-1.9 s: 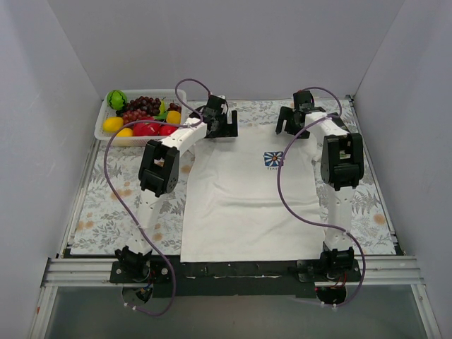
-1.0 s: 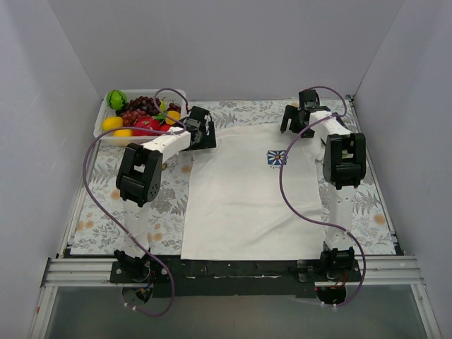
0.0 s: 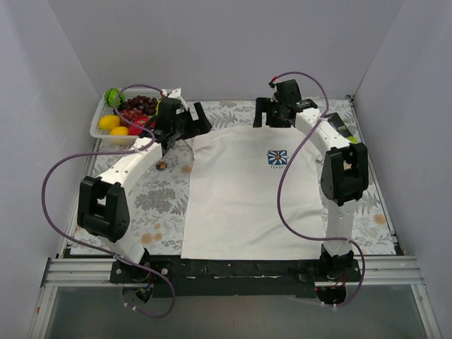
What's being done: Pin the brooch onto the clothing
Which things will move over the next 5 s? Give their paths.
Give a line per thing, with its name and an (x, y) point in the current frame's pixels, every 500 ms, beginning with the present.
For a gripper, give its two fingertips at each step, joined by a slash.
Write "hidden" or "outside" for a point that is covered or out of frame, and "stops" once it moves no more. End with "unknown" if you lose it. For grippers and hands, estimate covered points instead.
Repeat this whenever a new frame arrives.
round brooch: (162, 166) (162, 166) (162, 166) (163, 166) (165, 165) (168, 165) (169, 163) (169, 162) (169, 160) (169, 158) (182, 155)
robot's left gripper: (189, 131)/(210, 125) (152, 168)/(162, 153) (150, 172)/(155, 158) (151, 172)/(156, 161) (158, 165)/(161, 158) (164, 167)/(167, 161) (166, 167)/(169, 162) (169, 167)/(170, 166) (167, 169)/(167, 169) (166, 166)/(167, 165) (183, 157)/(183, 156)
robot's right gripper: (254, 126)/(274, 126) (213, 147)/(227, 144) (189, 155)/(193, 155) (180, 155)/(180, 155) (174, 160)/(174, 160) (175, 164)/(175, 164) (175, 164)/(175, 164) (175, 164)/(175, 164) (180, 164)/(180, 164) (183, 145)/(190, 145) (206, 154)/(214, 152)

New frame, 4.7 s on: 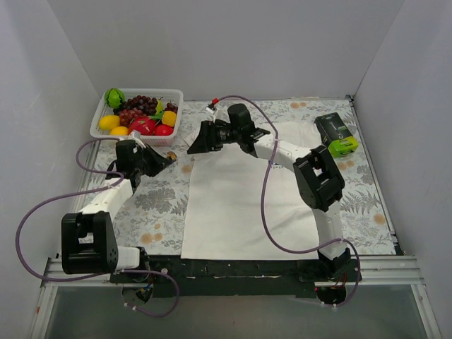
round brooch: (172, 156) (191, 154) (207, 152) (211, 154) (216, 155) (225, 151) (233, 151) (241, 150) (241, 148) (237, 150) (231, 156)
robot's left gripper: (170, 162)/(171, 162) (196, 159)/(197, 159) (205, 158)/(206, 158) (206, 158)/(209, 159) (199, 156)/(213, 156) (194, 154)/(209, 152) (191, 155)/(207, 153) (189, 156)/(206, 154) (189, 156)/(205, 154) (194, 154)/(209, 152) (203, 157)/(215, 156)
robot's right gripper: (188, 151)/(197, 149) (214, 150)/(220, 147) (211, 154)/(215, 151) (211, 153)/(211, 153) (217, 156)/(217, 156) (226, 149)/(226, 149) (236, 150)/(236, 150) (244, 149)/(244, 149) (242, 148)/(242, 148) (237, 150)/(237, 150) (230, 157)/(230, 157)

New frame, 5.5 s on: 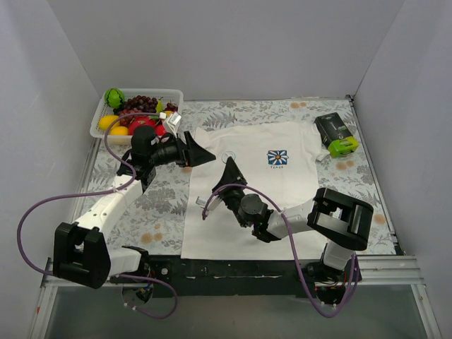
round brooch: (229, 157) (228, 156) (228, 155) (229, 155) (228, 153) (220, 134) (207, 125) (211, 139) (214, 153) (215, 162) (215, 164)
robot's left gripper: (206, 157)/(215, 156) (213, 156)/(218, 155) (223, 159)/(224, 159) (226, 157)/(227, 157) (225, 152)/(226, 152) (217, 133)/(218, 133) (205, 123)/(206, 123) (209, 141)/(210, 141) (211, 151)/(211, 152) (213, 162)/(213, 163) (213, 164)/(213, 164)
robot's right gripper: (228, 158)/(228, 158) (227, 156)/(227, 156) (227, 157)/(227, 157) (227, 157)/(227, 157) (230, 158)/(227, 154) (237, 162)/(238, 152) (231, 155)/(249, 140) (240, 148)/(260, 134) (233, 157)/(244, 142) (228, 159)/(232, 145) (223, 161)/(224, 153)

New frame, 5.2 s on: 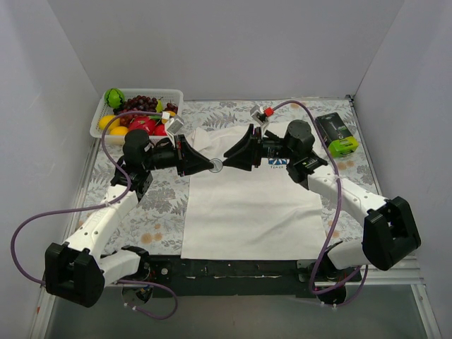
round brooch: (215, 165) (215, 165) (216, 164) (217, 162) (218, 160) (218, 158) (218, 159) (217, 160) (215, 158) (213, 154) (212, 153)
robot's left gripper: (213, 164)/(214, 164) (214, 164)/(214, 165) (211, 157)/(216, 166) (212, 156)/(214, 160) (214, 159)/(214, 160) (213, 158)/(214, 159) (214, 160)/(214, 161) (213, 161)/(214, 161) (213, 160)/(213, 161) (211, 157)/(211, 158) (208, 154)/(209, 154)
robot's right gripper: (222, 162)/(223, 155) (217, 161)/(217, 161) (218, 160)/(218, 160) (219, 158)/(219, 158) (220, 157)/(220, 157) (220, 166)/(221, 151) (218, 164)/(219, 155) (218, 161)/(219, 158) (218, 159)/(218, 159) (215, 156)/(215, 156) (212, 152)/(212, 152)

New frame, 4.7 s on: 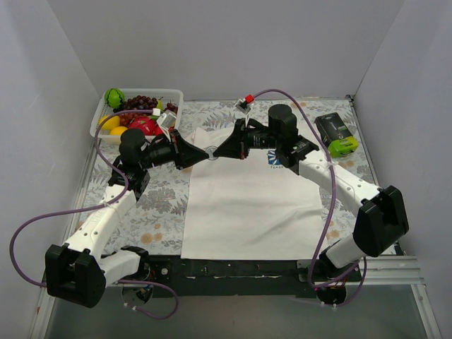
round brooch: (212, 153) (212, 153) (216, 156) (217, 154) (217, 148) (218, 138) (224, 134) hidden hidden hidden hidden
robot's left gripper: (209, 155)/(210, 155) (208, 153)/(209, 154) (214, 157)/(214, 158) (214, 154)/(215, 155) (213, 152)/(214, 152) (214, 137)/(215, 137) (225, 138)/(226, 138) (227, 147)/(229, 148) (225, 149)/(226, 150) (221, 150)/(222, 151) (220, 148)/(220, 148)
robot's right gripper: (213, 152)/(213, 152) (212, 152)/(212, 152) (218, 159)/(220, 155) (229, 164)/(238, 147) (229, 163)/(239, 146) (239, 164)/(254, 152) (253, 165)/(270, 158) (266, 170)/(284, 165) (273, 172)/(292, 170) (274, 173)/(292, 172) (278, 175)/(297, 175)

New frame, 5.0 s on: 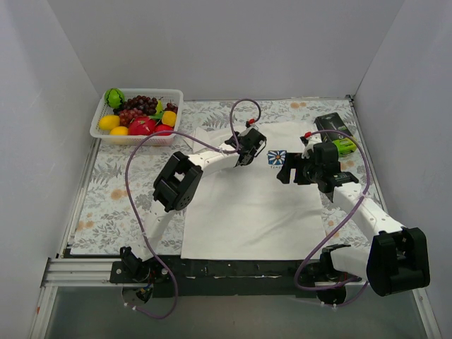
robot's left gripper: (220, 148)/(221, 149) (220, 149)/(220, 150) (219, 151)/(220, 151) (223, 151)/(224, 152) (231, 151)/(232, 151) (238, 146)/(239, 146) (227, 142)/(228, 143) (219, 150)/(220, 151) (222, 150)/(223, 150) (228, 151)/(229, 151) (237, 148)/(238, 148)
robot's right gripper: (278, 175)/(297, 175) (279, 176)/(298, 176) (280, 176)/(299, 177) (281, 178)/(299, 178) (280, 180)/(299, 180) (279, 181)/(297, 181) (278, 182)/(296, 182) stops

